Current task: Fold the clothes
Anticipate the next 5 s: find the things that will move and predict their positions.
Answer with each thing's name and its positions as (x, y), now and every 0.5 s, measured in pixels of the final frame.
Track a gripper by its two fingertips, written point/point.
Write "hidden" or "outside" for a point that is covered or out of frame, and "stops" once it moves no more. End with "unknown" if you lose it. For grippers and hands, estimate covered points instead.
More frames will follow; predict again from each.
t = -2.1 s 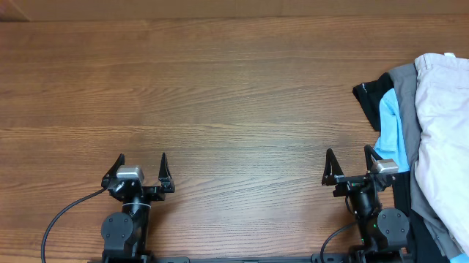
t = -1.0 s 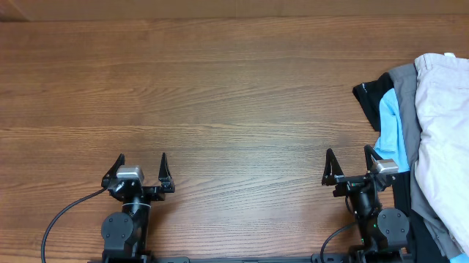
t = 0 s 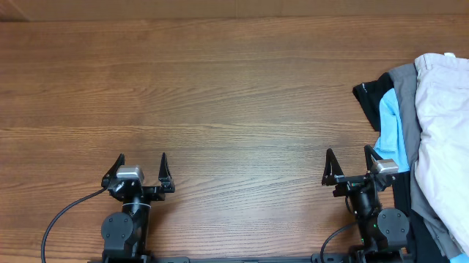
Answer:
robot's right gripper: (329, 150)/(365, 147) (329, 150)/(364, 149) (375, 150)/(419, 152) (371, 124)/(415, 133) (358, 124)/(403, 131) (356, 116)/(398, 125) (378, 116)/(412, 129) (381, 112)/(412, 123) (400, 96)/(430, 106) (423, 55)/(452, 66) (411, 69)/(438, 75)

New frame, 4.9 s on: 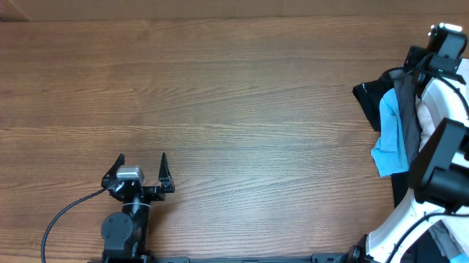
light beige shorts: (450, 142) (451, 143) (439, 143) (375, 140) (312, 138) (261, 136) stops
robot's right gripper: (418, 58)/(446, 65) (422, 75)/(433, 78) (434, 69)/(436, 69) (351, 51)/(353, 51) (205, 95)/(207, 95) (215, 89)/(247, 81) (333, 99)/(374, 109) (339, 125)/(380, 136) (330, 145)/(368, 156) (327, 145)/(363, 156) (321, 136)/(356, 149)

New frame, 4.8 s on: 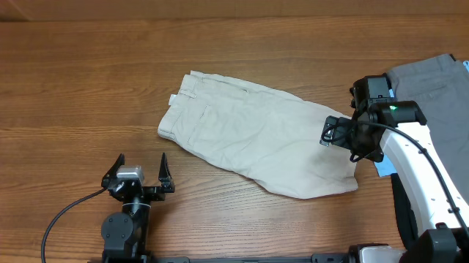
light beige shorts: (261, 136) (261, 136) (261, 136) (261, 134) (262, 133) (262, 133) (262, 133) (262, 133) (262, 133) (262, 133) (251, 126)
robot's left gripper: (123, 156)/(162, 154) (123, 156)/(162, 154) (123, 156)/(162, 154) (123, 156)/(162, 154) (123, 156)/(162, 154) (123, 156)/(162, 154) (120, 152)/(160, 150) (118, 140)/(164, 145) (172, 83)/(182, 83) (169, 98)/(192, 99) (176, 109)/(187, 109)
robot's right gripper: (324, 139)/(360, 151) (329, 140)/(335, 142) (330, 149)/(330, 149) (325, 128)/(325, 128) (326, 119)/(341, 126) (350, 134)/(374, 147) (345, 137)/(379, 154) (344, 139)/(378, 156) (342, 137)/(376, 155) (342, 120)/(375, 138) (342, 108)/(374, 127)

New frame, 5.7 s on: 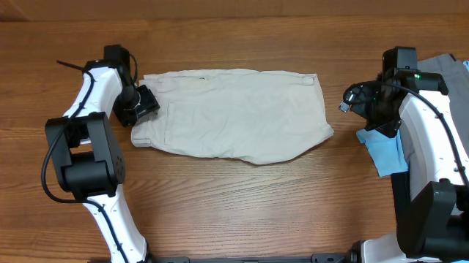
robot's left gripper: (137, 123)/(155, 112) (122, 89)/(153, 80) (128, 71)/(154, 73) (134, 81)/(158, 83) (136, 85)/(160, 87) (138, 84)/(159, 85) (140, 84)/(157, 85) (146, 83)/(155, 84) (153, 92)/(155, 91) (170, 92)/(171, 92) (171, 95)/(171, 95)

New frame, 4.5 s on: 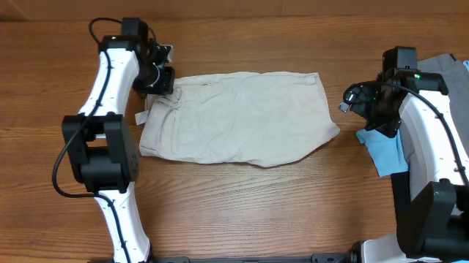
robot's left gripper: (170, 92)/(171, 92) (171, 95)/(171, 95) (164, 102)/(164, 102) (163, 103)/(163, 103) (162, 103)/(162, 103) (160, 88)/(161, 88) (154, 83)/(158, 83) stops
robot's right gripper: (342, 108)/(374, 126) (342, 108)/(374, 126) (341, 110)/(355, 116) (310, 129)/(311, 129) (309, 120)/(309, 120) (313, 88)/(327, 88) (309, 74)/(323, 64) (300, 83)/(315, 71) (297, 87)/(310, 76) (296, 82)/(310, 71) (297, 85)/(314, 72)

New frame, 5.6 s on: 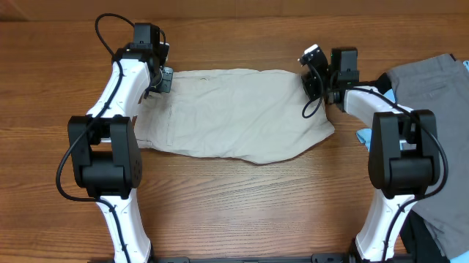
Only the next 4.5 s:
light beige shorts: (233, 115) (234, 117) (234, 118) (234, 119) (232, 119) (233, 104) (234, 81) (234, 85) (234, 101) (232, 110)
robot's left gripper: (155, 84)/(156, 84) (151, 91)/(152, 91) (151, 113)/(152, 113) (175, 158)/(175, 158) (175, 155)/(175, 155) (177, 146)/(177, 146) (178, 105)/(179, 105) (160, 111)/(160, 111) (143, 138)/(146, 137) (146, 170)/(153, 169)
robot's right gripper: (304, 78)/(309, 74) (307, 88)/(308, 88) (314, 125)/(315, 125) (310, 155)/(311, 155) (304, 151)/(304, 151) (301, 144)/(302, 144) (299, 111)/(300, 111) (312, 106)/(312, 107) (325, 146)/(326, 146) (325, 163)/(330, 164)

